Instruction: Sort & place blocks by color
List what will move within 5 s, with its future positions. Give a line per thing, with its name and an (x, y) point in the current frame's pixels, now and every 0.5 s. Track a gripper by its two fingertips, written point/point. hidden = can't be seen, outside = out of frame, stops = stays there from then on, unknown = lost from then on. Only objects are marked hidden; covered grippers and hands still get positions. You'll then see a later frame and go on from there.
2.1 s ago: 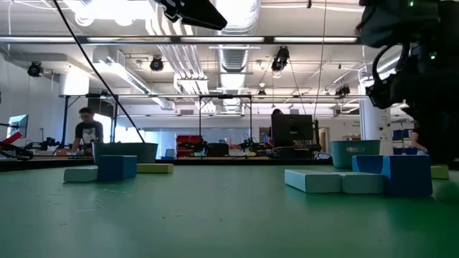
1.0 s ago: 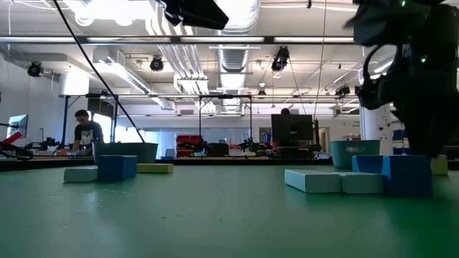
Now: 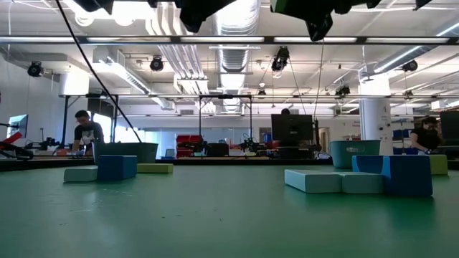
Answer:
light green flat block: (275, 2) (274, 1) (272, 2) (272, 3) (259, 21) (202, 80) (148, 108) (136, 115) (134, 131) (135, 134) (136, 135)
robot's left gripper: outside outside outside outside (272, 7)/outside (197, 93)/(202, 93) (154, 112)/(153, 113) (140, 121)/(137, 122) (137, 136)/(133, 137) (141, 139)/(137, 141) (139, 139)/(135, 141)
robot's right gripper: outside/(275, 8) outside/(272, 4) (271, 0)/(269, 8) (271, 2)/(270, 10) outside/(274, 17) (304, 0)/(299, 20) (302, 11)/(297, 30) stops

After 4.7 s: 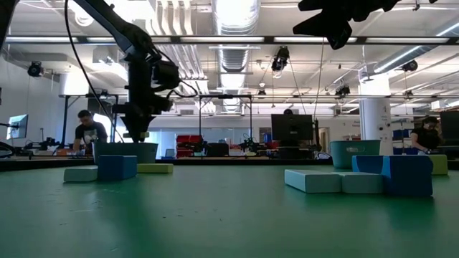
robot's left gripper: (139, 140)/(135, 141) (139, 139)/(135, 141) (139, 139)/(135, 141) (139, 139)/(135, 141) (140, 139)/(135, 141) (139, 138)/(133, 141) (155, 119)/(149, 124) (196, 71)/(200, 72) (224, 26)/(230, 19) stops
robot's right gripper: (301, 11)/(297, 29) (301, 11)/(297, 29) (301, 11)/(297, 30) (303, 15)/(298, 33) (303, 15)/(299, 33) (303, 15)/(299, 33) (303, 17)/(301, 38) (319, 65)/(325, 83) (380, 128)/(396, 131) (397, 148)/(414, 145) (397, 172)/(411, 165)

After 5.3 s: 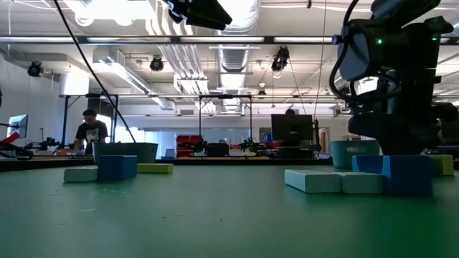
blue block: hidden (388, 148) (351, 98) (338, 86) (346, 117) (350, 138) hidden hidden hidden hidden hidden
yellow-green flat block: (154, 168) (154, 168) (154, 168) (154, 168) (154, 168) (154, 168) (154, 168) (154, 168) (154, 168) (154, 168) (153, 157)
robot's left gripper: (223, 28)/(229, 22) (223, 28)/(229, 22) (223, 27)/(229, 21) (223, 27)/(229, 21) (223, 27)/(229, 21) (223, 28)/(229, 22) (216, 49)/(223, 42) (165, 115)/(170, 112) (159, 129)/(155, 131) (158, 152)/(156, 156) (154, 172)/(153, 176)
robot's right gripper: (395, 170)/(404, 166) (375, 146)/(382, 145) (333, 82)/(338, 84) (330, 83)/(333, 83) (345, 120)/(346, 118) (350, 135)/(352, 131) (339, 127)/(345, 125) (312, 95)/(317, 98) (310, 82)/(315, 86) (311, 84)/(315, 87) (311, 87)/(316, 90)

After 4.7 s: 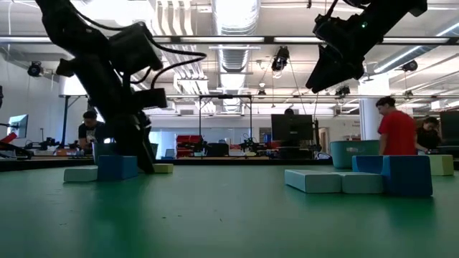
yellow-green flat block: (154, 168) (152, 149) (150, 130) (143, 128) (136, 136) hidden hidden hidden hidden hidden hidden
robot's left gripper: (152, 167)/(150, 173) (154, 166)/(153, 169) (160, 127)/(162, 128) (135, 131)/(141, 132) (130, 132)/(143, 134) (143, 120)/(156, 120) (173, 78)/(183, 69) (179, 71)/(188, 60) (179, 71)/(188, 60) (179, 71)/(188, 61) (177, 75)/(186, 65)
robot's right gripper: (311, 86)/(315, 89) (311, 87)/(316, 90) (311, 88)/(316, 91) (311, 88)/(316, 91) (311, 88)/(316, 91) (316, 90)/(320, 95) (339, 77)/(338, 88) (390, 106)/(374, 114) (374, 132)/(357, 136) (377, 156)/(358, 157) (373, 162)/(361, 162)

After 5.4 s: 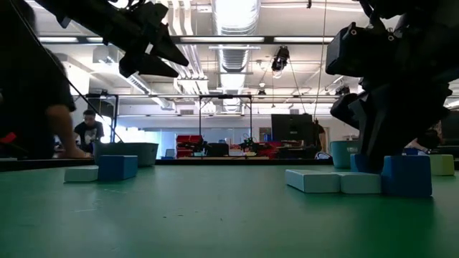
blue arch block: (391, 174) (376, 147) (337, 111) (326, 108) (340, 123) (349, 134) hidden hidden hidden hidden hidden
robot's left gripper: (178, 74)/(187, 64) (178, 74)/(187, 64) (179, 72)/(188, 62) (179, 72)/(188, 62) (178, 73)/(187, 63) (178, 74)/(187, 64) (179, 73)/(188, 62) (179, 72)/(188, 61) (179, 71)/(189, 61) (181, 75)/(190, 64) (186, 75)/(196, 60)
robot's right gripper: (367, 162)/(367, 162) (363, 140)/(363, 140) (333, 102)/(333, 102) (331, 100)/(331, 100) (352, 115)/(353, 115) (358, 126)/(359, 126) (361, 134)/(362, 133) (361, 134)/(362, 134) (357, 135)/(365, 132) (349, 121)/(359, 119) (330, 86)/(337, 87)

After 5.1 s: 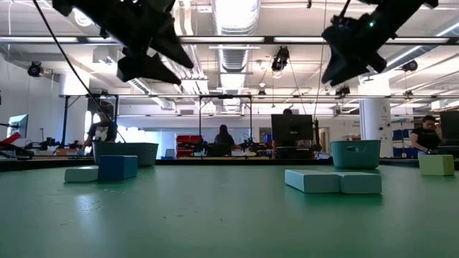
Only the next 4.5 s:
blue rectangular block: (118, 168) (118, 168) (118, 168) (119, 168) (125, 168) (127, 168) (127, 166) (130, 167) stops
pale mint flat block: (87, 173) (87, 173) (87, 173) (87, 173) (87, 173) (87, 173) (87, 173) (90, 170) (89, 168) (78, 137)
robot's left gripper: (181, 81)/(192, 68) (125, 110)/(142, 101) (87, 134)/(96, 133) (107, 154)/(108, 154) (101, 152)/(102, 152) (90, 154)/(92, 154) (92, 154)/(110, 153) (86, 165)/(107, 165) (88, 167)/(102, 167) (91, 155)/(94, 155)
robot's right gripper: (325, 79)/(331, 81) (320, 73)/(325, 74) stops

